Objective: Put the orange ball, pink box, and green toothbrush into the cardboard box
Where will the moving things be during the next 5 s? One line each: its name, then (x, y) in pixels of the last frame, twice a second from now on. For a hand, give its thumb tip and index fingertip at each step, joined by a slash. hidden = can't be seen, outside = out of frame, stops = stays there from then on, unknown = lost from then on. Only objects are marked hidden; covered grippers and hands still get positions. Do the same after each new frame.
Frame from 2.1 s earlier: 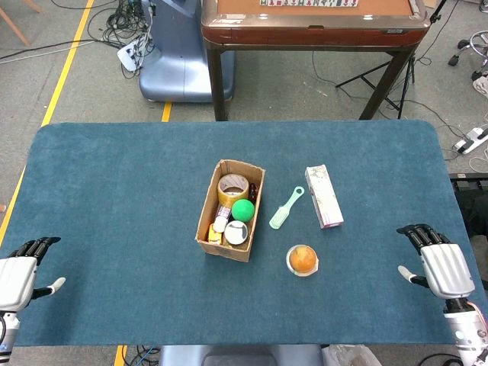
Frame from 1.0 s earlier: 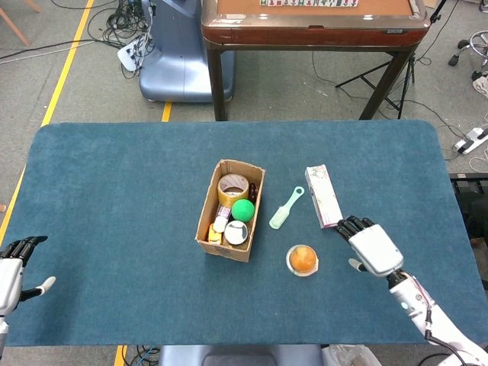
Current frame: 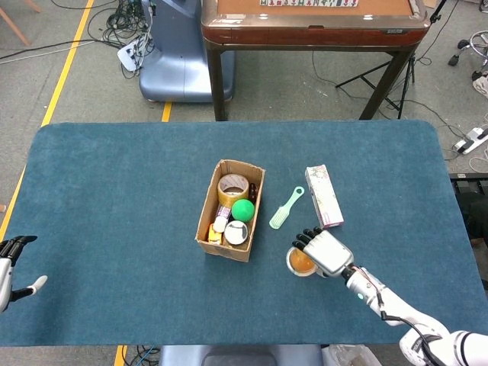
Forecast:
orange ball-shaped jelly cup: (303, 260) (303, 260) (305, 261) (301, 251) (279, 222) (244, 217) (225, 221) (219, 228) stops
left robot hand: (47, 277)/(37, 237) (42, 276)/(32, 237) (41, 276)/(30, 237) (41, 276)/(30, 237) (41, 276)/(30, 237) (40, 276)/(29, 238) (40, 277)/(28, 238) (38, 278)/(26, 239) (39, 278)/(27, 239) stops
right robot hand: (314, 271)/(292, 244) (311, 273)/(287, 246) (312, 272)/(289, 246) (308, 263)/(288, 237) (287, 236)/(267, 208) (253, 231)/(231, 205) (239, 233)/(215, 204) (237, 235)/(213, 201) (297, 224)/(276, 190) (340, 223)/(321, 188) (362, 223)/(343, 188)

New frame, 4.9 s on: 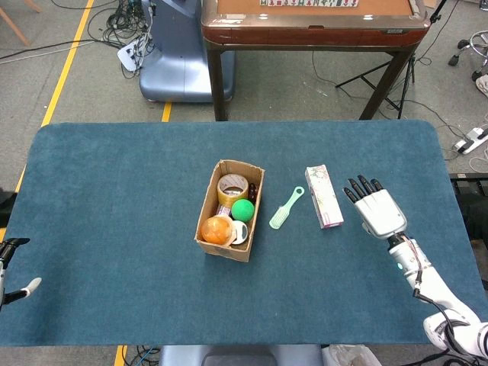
pink floral box: (324, 196) (324, 196) (323, 196) (317, 196) (316, 196) (316, 196) (319, 197) (324, 195) (307, 182) (255, 180) (231, 197)
right robot hand: (363, 224)/(344, 189) (358, 220)/(338, 182) (338, 222)/(315, 185) (314, 223)/(290, 189) (316, 222)/(294, 186) (313, 223)/(291, 191) (312, 221)/(294, 198) (314, 218)/(296, 195) (298, 211)/(278, 189) (250, 218)/(227, 200) (232, 234)/(206, 213)

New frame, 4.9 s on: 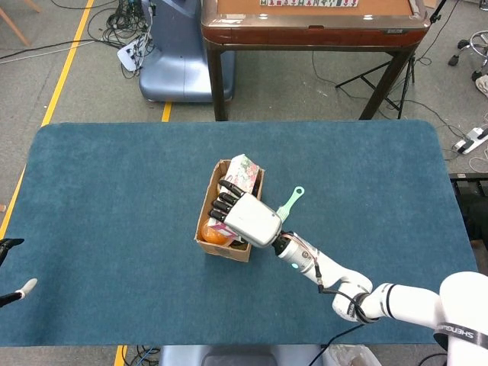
pink floral box: (233, 196) (222, 202) stops
light green brush: (287, 208) (287, 208) (287, 208) (287, 208) (287, 208) (287, 208) (287, 208) (287, 208) (287, 208) (289, 209) (295, 213)
left robot hand: (37, 279)/(24, 240) (37, 281)/(25, 241) (37, 281)/(26, 241) (39, 280)/(27, 241) (40, 280)/(27, 241) (38, 280)/(26, 241) (36, 280)/(23, 241) (31, 280)/(17, 240) stops
right robot hand: (233, 233)/(209, 213) (229, 239)/(194, 213) (242, 229)/(207, 198) (303, 192)/(282, 156) (319, 192)/(307, 164) (309, 206)/(294, 184) (295, 213)/(280, 194) (291, 215)/(277, 198) (292, 215)/(279, 201) (295, 217)/(283, 203) (303, 221)/(291, 207)

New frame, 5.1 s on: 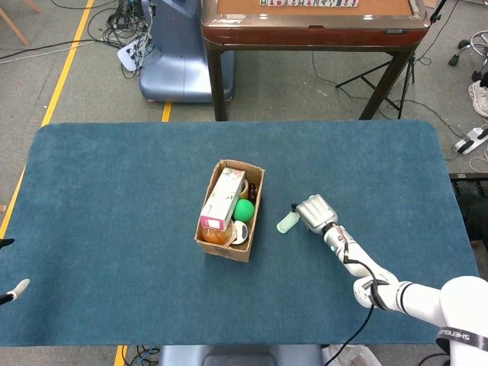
light green brush: (297, 214) (305, 222) (314, 233) stops
right robot hand: (306, 222)/(294, 208) (314, 230)/(301, 215) (324, 231)/(313, 217) (332, 230)/(321, 210) (332, 230)/(325, 214) (328, 237)/(324, 220) (320, 237)/(318, 225) stops

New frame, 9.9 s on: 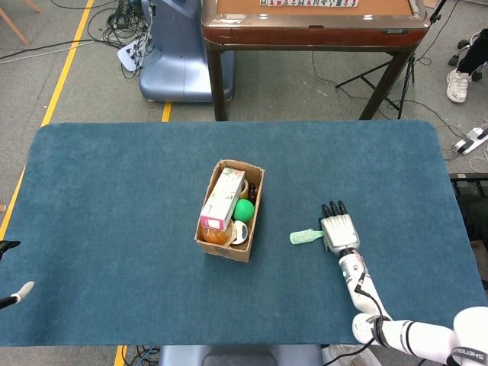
light green brush: (315, 234) (315, 231) (314, 229) (316, 227) (319, 226) (320, 224) (323, 222) (320, 217) (309, 201) (286, 181) (259, 180)
right robot hand: (325, 236)/(321, 229) (325, 233)/(322, 226) (324, 231)/(321, 224) (324, 228)/(321, 221) (325, 226)/(323, 219) (326, 224)/(323, 218) (327, 222)/(325, 215) (324, 218)/(322, 211) (315, 202)/(313, 195) (291, 182)/(288, 175) (255, 182)/(252, 174)

